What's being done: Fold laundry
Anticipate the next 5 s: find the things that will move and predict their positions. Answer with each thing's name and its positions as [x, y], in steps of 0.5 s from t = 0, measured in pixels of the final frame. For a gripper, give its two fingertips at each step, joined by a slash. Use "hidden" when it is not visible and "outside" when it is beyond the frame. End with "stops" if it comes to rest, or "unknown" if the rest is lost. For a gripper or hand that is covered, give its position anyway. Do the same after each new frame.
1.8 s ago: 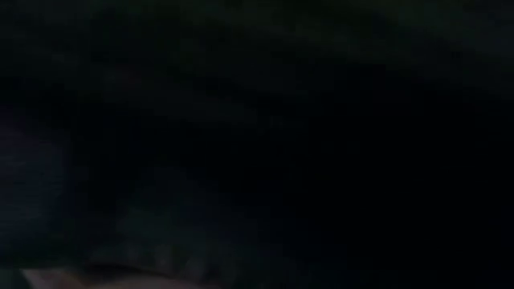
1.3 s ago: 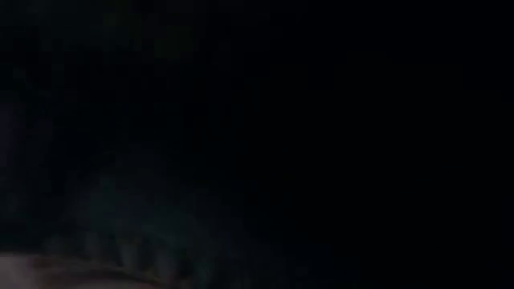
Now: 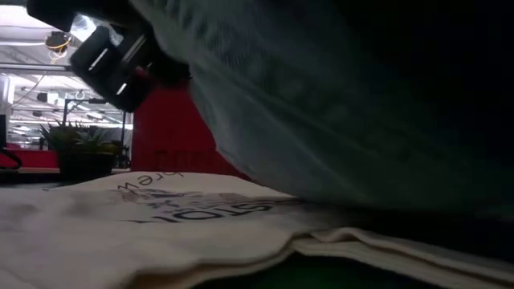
blue denim jeans: [353, 92] [359, 81] [354, 73] [343, 68] [334, 60] [327, 52] [316, 47] [306, 41] [300, 37] [299, 33] [299, 30]
left gripper: [253, 28]/[249, 18] [264, 13]/[260, 5] outside outside outside outside outside [279, 6]/[278, 0] [281, 12]/[279, 5] [284, 11]/[283, 3] [285, 5]/[284, 0]
right gripper: outside outside outside outside outside outside outside [323, 16]/[324, 8] [319, 18]/[320, 10] [315, 13]/[317, 5] [312, 8]/[314, 1]

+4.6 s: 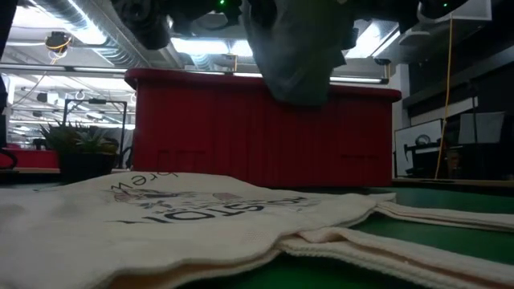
blue denim jeans: [300, 32] [299, 29] [294, 30] [291, 39] [291, 50] [285, 71] hidden hidden hidden hidden hidden
left gripper: [285, 10]/[284, 2] [285, 4]/[284, 0] [280, 9]/[278, 3] [275, 22]/[273, 15] [271, 47]/[270, 39] [263, 74]/[263, 67] [250, 99]/[251, 91] [243, 111]/[245, 103] [233, 110]/[239, 101] [221, 106]/[231, 95] [218, 96]/[228, 87]
right gripper: [315, 11]/[316, 4] [312, 7]/[313, 1] [307, 9]/[309, 2] [302, 19]/[304, 12] [297, 43]/[299, 36] [289, 71]/[289, 63] [281, 102]/[279, 94] [280, 116]/[276, 108] [285, 117]/[279, 108] [292, 116]/[283, 105] [291, 99]/[282, 90]

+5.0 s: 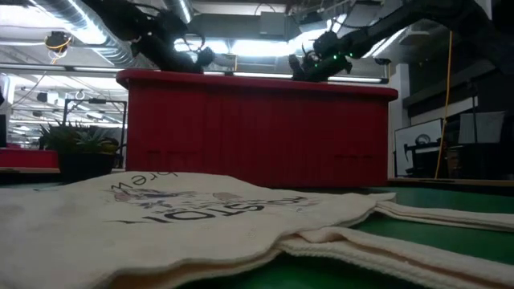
left gripper: [218, 96]/[228, 87] [222, 91]/[229, 84] [237, 100]/[243, 94] [239, 112]/[245, 105] [225, 97]/[230, 92] [224, 101]/[230, 95] [221, 103]/[227, 97] [216, 96]/[222, 91] [225, 108]/[231, 102] [219, 95]/[225, 90] [198, 43]/[202, 37]
right gripper: [291, 99]/[282, 90] [275, 90]/[269, 83] [275, 107]/[270, 100] [279, 118]/[273, 112] [291, 102]/[285, 97] [288, 107]/[281, 103] [288, 109]/[282, 104] [294, 102]/[287, 97] [297, 113]/[290, 108] [310, 98]/[304, 94] [328, 33]/[323, 27]

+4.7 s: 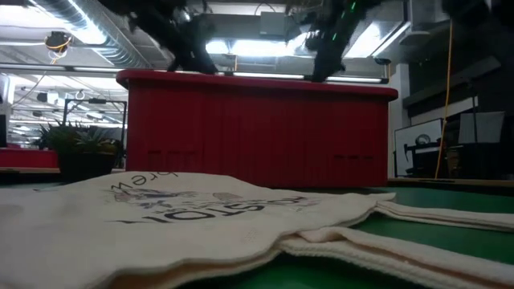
left gripper: [210, 80]/[217, 75] [190, 32]/[192, 25] [168, 41]/[168, 31] [152, 40]/[149, 30] [136, 40]/[130, 29] [128, 41]/[122, 30] [128, 44]/[121, 33] [130, 46]/[123, 35] [129, 40]/[122, 29] [124, 30]/[118, 18] [122, 31]/[116, 20]
right gripper: [318, 83]/[312, 80] [336, 14]/[333, 8] [359, 4]/[361, 0] [377, 34]/[381, 28] [395, 64]/[400, 56] [402, 75]/[408, 67] stops

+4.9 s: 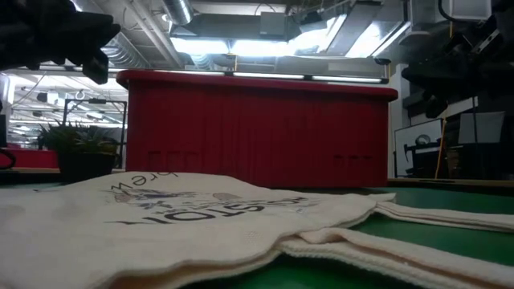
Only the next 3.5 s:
left gripper: [120, 28]/[113, 17] [130, 43]/[125, 32] stops

